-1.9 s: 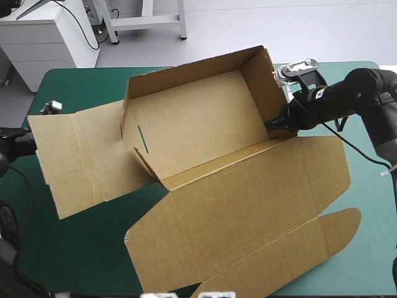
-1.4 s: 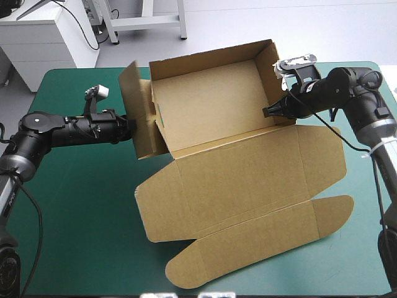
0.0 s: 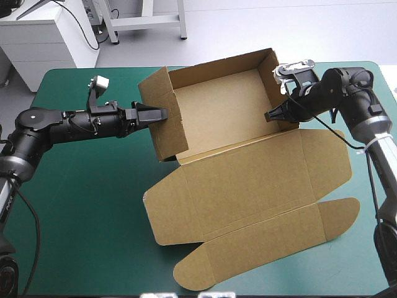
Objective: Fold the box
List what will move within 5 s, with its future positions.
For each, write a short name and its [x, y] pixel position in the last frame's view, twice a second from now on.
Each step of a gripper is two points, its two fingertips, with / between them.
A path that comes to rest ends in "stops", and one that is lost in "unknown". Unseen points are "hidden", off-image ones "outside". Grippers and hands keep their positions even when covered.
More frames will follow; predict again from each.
brown cardboard box: [243, 169] [240, 166] [233, 161] [231, 154] [238, 154] [242, 153] [235, 160] [226, 172] [227, 179] [227, 183] [229, 185]
left gripper: [167, 114]/[163, 120] [171, 111]/[165, 118] [173, 111]/[165, 117] [167, 108]/[161, 115] [174, 109]/[166, 115] [171, 112]/[164, 117] [162, 117]/[157, 119] [163, 121]/[158, 122] [169, 125]/[165, 126] [171, 128]/[167, 129] [174, 125]/[166, 127]
right gripper: [277, 115]/[282, 115] [274, 113]/[278, 113] [259, 109]/[263, 108] [252, 101]/[257, 100] [255, 100]/[260, 99] [258, 99]/[263, 97] [260, 105]/[265, 104] [263, 120]/[267, 120] [265, 130]/[269, 129] [264, 136]/[268, 135] [261, 132]/[270, 131]

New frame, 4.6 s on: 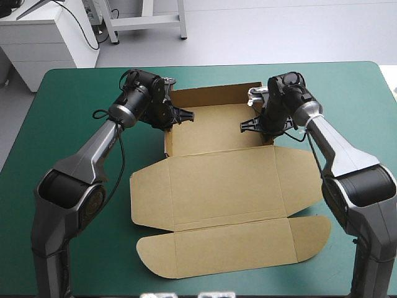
brown cardboard box: [227, 184] [229, 185] [231, 186] [232, 188] [232, 188] [245, 178] [289, 145] [334, 113] [348, 117] [350, 137] [350, 143]
left gripper: [171, 129]/[167, 129] [175, 125]/[166, 126] [178, 121]/[166, 123] [179, 113]/[163, 115] [163, 102]/[145, 104] [135, 126]/[115, 129] [116, 165]/[100, 168] [98, 205]/[86, 206] [93, 217]/[81, 218] stops
right gripper: [264, 137]/[268, 136] [260, 131]/[270, 131] [257, 126]/[272, 125] [257, 116]/[276, 116] [264, 111]/[281, 110] [283, 127]/[295, 125] [332, 105]/[339, 105] [382, 84]/[383, 85] [395, 86]/[396, 88] [391, 98]/[396, 102] [351, 122]/[363, 125]

